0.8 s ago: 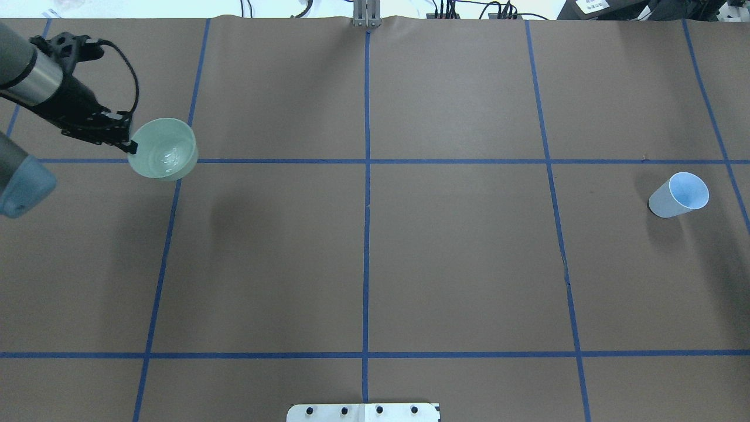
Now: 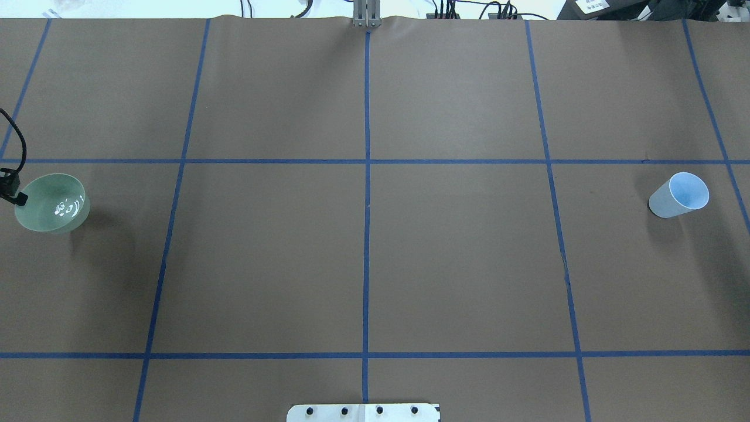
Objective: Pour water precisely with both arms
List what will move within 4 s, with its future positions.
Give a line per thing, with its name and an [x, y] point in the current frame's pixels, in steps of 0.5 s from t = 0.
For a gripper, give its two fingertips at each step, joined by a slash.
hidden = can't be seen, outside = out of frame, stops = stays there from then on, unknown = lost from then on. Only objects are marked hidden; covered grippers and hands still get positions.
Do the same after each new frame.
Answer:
robot's left gripper: [19, 199]/[19, 199] [12, 203]/[20, 203] outside/[29, 189] outside outside outside outside outside outside

